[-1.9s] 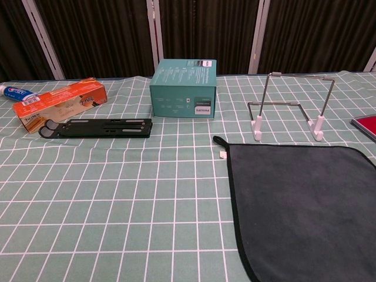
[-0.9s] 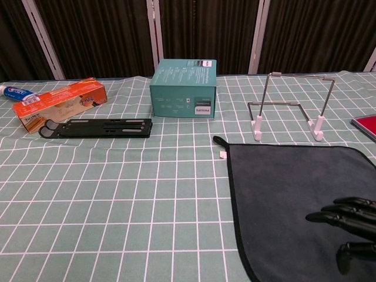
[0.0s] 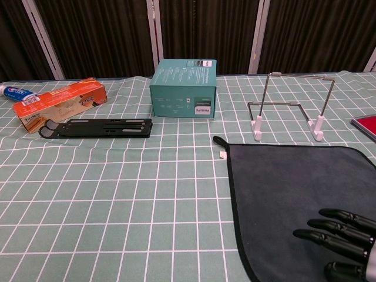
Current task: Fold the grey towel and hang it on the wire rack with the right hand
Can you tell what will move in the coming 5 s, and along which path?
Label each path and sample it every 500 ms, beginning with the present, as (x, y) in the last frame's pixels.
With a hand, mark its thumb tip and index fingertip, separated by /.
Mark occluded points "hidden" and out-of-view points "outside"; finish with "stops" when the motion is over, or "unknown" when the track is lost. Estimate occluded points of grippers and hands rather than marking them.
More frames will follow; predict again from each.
grey and blue towel: (307, 211) (307, 211) (307, 211) (307, 211) (307, 211) (305, 205) (303, 195) (303, 183) (303, 175) (302, 171) (302, 169)
right robot hand: (367, 281)/(330, 281) (364, 281)/(329, 279) (359, 281)/(326, 265) (356, 280)/(333, 265) (356, 280)/(343, 271) (346, 255)/(334, 246) (327, 211)/(314, 201) (311, 174)/(300, 166) (305, 157)/(295, 148) (302, 148)/(294, 139) (301, 146)/(292, 137)

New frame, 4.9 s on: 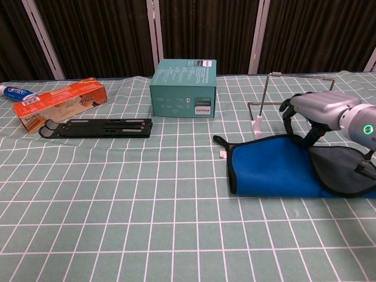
right robot hand: (300, 145)/(291, 136) (305, 149)/(296, 140) (302, 153)/(271, 100) (351, 195)/(314, 156) (373, 207)/(337, 178) (356, 190)/(344, 181) (360, 156)/(346, 140) (357, 144)/(331, 83) (294, 148)/(246, 106) (264, 161)/(221, 146) (257, 173)/(220, 161)

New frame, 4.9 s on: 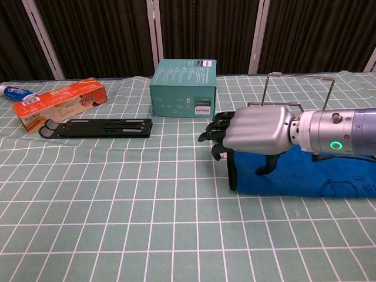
grey and blue towel: (302, 169) (302, 169) (302, 169) (302, 169) (302, 169) (303, 169) (305, 169) (303, 162) (289, 134) (289, 72) (307, 56)
right robot hand: (256, 172)/(217, 159) (258, 176)/(229, 167) (257, 175)/(229, 166) (256, 175)/(230, 167) (256, 175)/(232, 167) (256, 174)/(237, 166) (257, 172)/(244, 165) (260, 154)/(248, 145) (273, 97)/(263, 84) (293, 29)/(282, 7) outside

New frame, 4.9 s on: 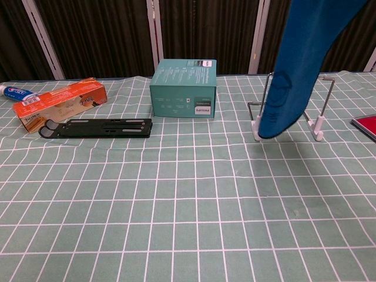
grey and blue towel: (307, 54) (307, 63) (306, 63) (312, 59) (328, 60) (327, 66) (313, 68) (305, 70) (300, 71) (297, 76) (296, 92)
right robot hand: outside (322, 16)/(317, 1) (318, 14)/(316, 1) (327, 7)/(325, 0) (350, 8)/(346, 0) (341, 21)/(337, 4) (322, 23)/(321, 6) (309, 23)/(309, 8) (301, 23)/(301, 9) (296, 33)/(297, 19) (291, 41)/(296, 17)

